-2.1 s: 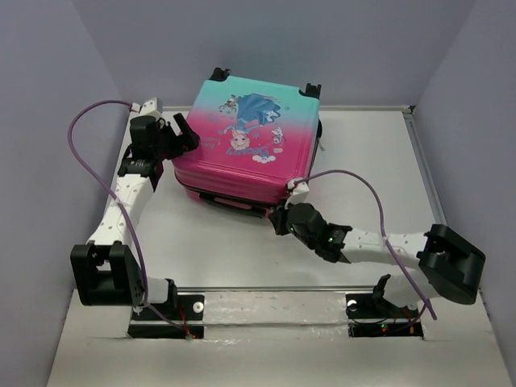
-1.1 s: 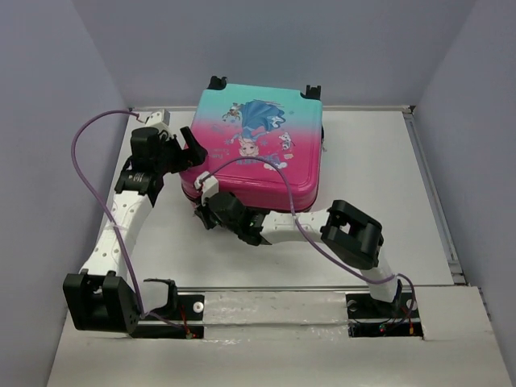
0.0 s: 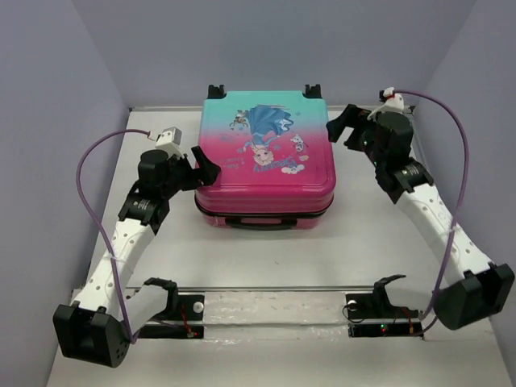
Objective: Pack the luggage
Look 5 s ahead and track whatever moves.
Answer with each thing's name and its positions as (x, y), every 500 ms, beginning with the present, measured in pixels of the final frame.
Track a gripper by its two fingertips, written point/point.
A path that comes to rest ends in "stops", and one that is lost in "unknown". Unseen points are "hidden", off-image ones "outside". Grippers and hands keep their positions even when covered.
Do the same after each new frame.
pink and teal suitcase: (265, 159) (264, 156) (262, 154) (261, 152) (261, 152) (261, 152) (261, 152) (261, 150) stops
robot's left gripper: (197, 172)/(220, 168) (206, 178)/(232, 176) (273, 221)/(297, 230) (265, 179)/(291, 185) (245, 223)/(265, 230) (264, 222)/(285, 227) (263, 219)/(285, 224) (261, 217)/(284, 221) (262, 213)/(287, 216) (254, 202)/(279, 204) (174, 147)/(192, 133)
robot's right gripper: (326, 124)/(351, 129) (310, 129)/(326, 133) (288, 95)/(298, 98) (276, 77)/(288, 79) (307, 186)/(307, 186) (297, 224)/(301, 222) (287, 220)/(293, 216) (286, 218)/(286, 218) (276, 235)/(276, 234) (258, 229)/(259, 229) (256, 235)/(256, 235)

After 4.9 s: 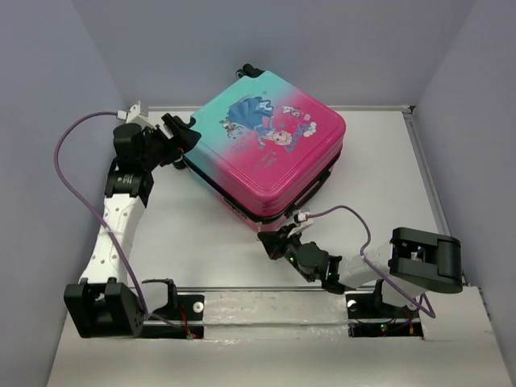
pink and teal suitcase: (263, 148) (263, 148) (263, 149) (263, 149) (260, 153) (247, 156) (251, 158) (272, 152) (280, 150) stops
robot's left gripper: (181, 146)/(200, 135) (170, 133)/(184, 115) (174, 128)/(186, 109) (178, 122)/(184, 111) (171, 136)/(177, 124) (155, 164)/(158, 152) (156, 177)/(161, 166) (214, 192)/(220, 185) (220, 193)/(227, 187) (220, 201)/(230, 192) (223, 201)/(229, 191)
robot's right gripper: (257, 235)/(257, 235) (255, 237)/(255, 237) (253, 237)/(253, 237) (253, 238)/(253, 238) (264, 235)/(264, 235) (275, 229)/(275, 229) (274, 233)/(274, 233) (283, 207)/(283, 207) (270, 229)/(270, 229) (316, 215)/(329, 215) (333, 205)/(346, 208)

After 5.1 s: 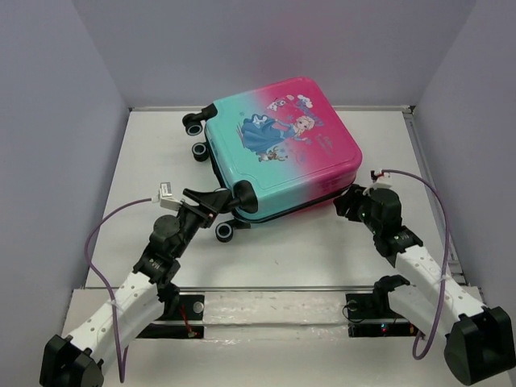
robot's left gripper: (222, 200)/(228, 190) (222, 198)/(228, 188) (221, 190)/(229, 181) (217, 184)/(220, 180) (217, 180)/(217, 180) (211, 199)/(227, 193) (225, 200)/(240, 199) (232, 199)/(246, 197) (220, 200)/(235, 196) (217, 200)/(232, 197) (215, 198)/(228, 194)
robot's right gripper: (335, 199)/(346, 201) (339, 191)/(346, 191) (332, 199)/(340, 199) (331, 196)/(338, 196) (331, 194)/(332, 194) (334, 195)/(335, 195) (329, 198)/(330, 198) (289, 225)/(289, 225) (329, 206)/(329, 206) (335, 194)/(345, 195) (336, 185)/(343, 186)

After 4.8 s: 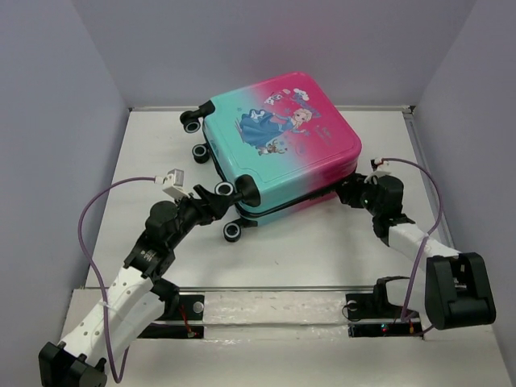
robot's left gripper: (217, 199)/(231, 196) (211, 196)/(224, 192) (209, 187)/(209, 187) (209, 186)/(209, 186) (206, 189)/(223, 186) (209, 195)/(226, 193) (217, 198)/(231, 196) (230, 198)/(231, 198) (225, 197)/(227, 196) (219, 195)/(221, 194) (212, 192)/(215, 191)
robot's right gripper: (336, 188)/(345, 189) (333, 186)/(342, 186) (332, 187)/(342, 187) (330, 185)/(341, 184) (331, 184)/(335, 184) (328, 184)/(335, 184) (330, 182)/(332, 182) (342, 178)/(342, 178) (346, 178)/(346, 178) stops

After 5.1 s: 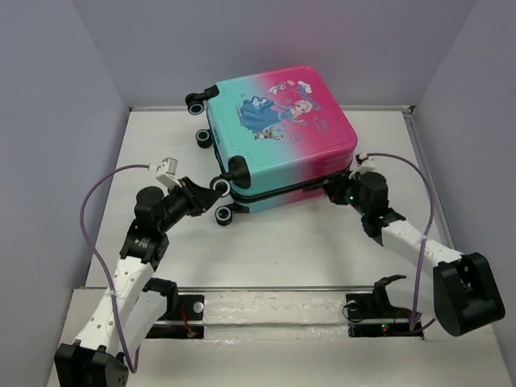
pink and teal suitcase: (278, 139) (284, 136) (288, 135) (293, 135) (295, 135) (295, 135) (295, 135) (296, 135) stops
robot's left gripper: (218, 192)/(220, 191) (234, 198)/(237, 197) (250, 204)/(253, 204) (276, 210)/(279, 211) (278, 206)/(290, 208) (246, 175)/(266, 175) (183, 145)/(207, 136) (187, 127)/(211, 125) (205, 131)/(226, 133) (208, 129)/(224, 131) (216, 145)/(230, 146)
robot's right gripper: (321, 186)/(321, 186) (242, 208)/(242, 208) (259, 213)/(259, 213) (266, 216)/(266, 216) (271, 235)/(291, 229) (274, 211)/(298, 208) (263, 193)/(286, 194) (271, 190)/(287, 192) (314, 195)/(314, 195) (318, 199)/(318, 199) (318, 198)/(323, 198)

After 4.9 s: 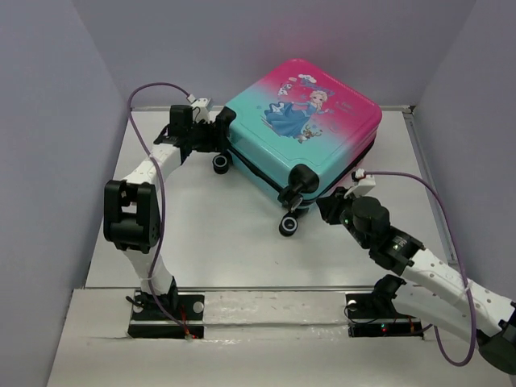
pink and teal suitcase: (300, 134) (300, 134) (300, 134) (300, 134) (287, 138) (265, 144) (257, 146) (259, 145) (259, 144) (258, 143) (264, 144)
robot's left gripper: (212, 144)/(231, 145) (209, 143)/(231, 144) (204, 126)/(226, 127) (213, 136)/(227, 138) (210, 146)/(225, 147) (206, 193)/(222, 194) (213, 203)/(227, 200) (217, 201)/(231, 197) (217, 201)/(231, 197) (217, 201)/(230, 197) (223, 199)/(235, 195)
robot's right gripper: (318, 198)/(322, 198) (313, 202)/(321, 201) (309, 203)/(319, 202) (313, 200)/(323, 199) (334, 180)/(340, 182) (329, 153)/(332, 153) (333, 169)/(337, 170) (321, 200)/(327, 200) (314, 188)/(321, 187) (314, 186)/(314, 186) (299, 194)/(299, 194)

